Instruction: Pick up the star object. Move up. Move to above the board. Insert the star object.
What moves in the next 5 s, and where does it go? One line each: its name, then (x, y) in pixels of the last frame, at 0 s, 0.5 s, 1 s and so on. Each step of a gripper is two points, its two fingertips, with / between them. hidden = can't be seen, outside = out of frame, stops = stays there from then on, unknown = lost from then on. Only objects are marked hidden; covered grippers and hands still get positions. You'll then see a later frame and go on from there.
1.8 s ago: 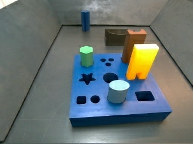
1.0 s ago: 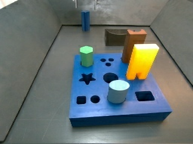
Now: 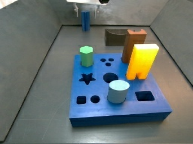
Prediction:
blue star peg: (86, 21) (86, 21) (86, 20) (86, 19) (86, 17) (87, 9) (88, 1) hidden hidden hidden hidden
gripper: (95, 18)/(80, 17) (94, 21)/(79, 19) (90, 20)/(83, 19) (89, 19)/(83, 19) (90, 16)/(83, 16) (90, 6)/(83, 5) outside outside outside outside outside

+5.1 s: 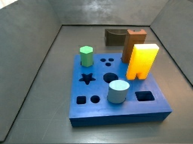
blue star peg: hidden hidden hidden hidden (103, 25) (101, 41) (90, 56) (88, 61) (87, 63) (87, 67) (87, 70)
gripper: outside outside outside outside (115, 17)/(97, 16) (110, 42)/(94, 41) (98, 58)/(84, 57) (97, 61)/(82, 59) (97, 63)/(83, 62) (96, 64)/(82, 63) (95, 66)/(81, 64)

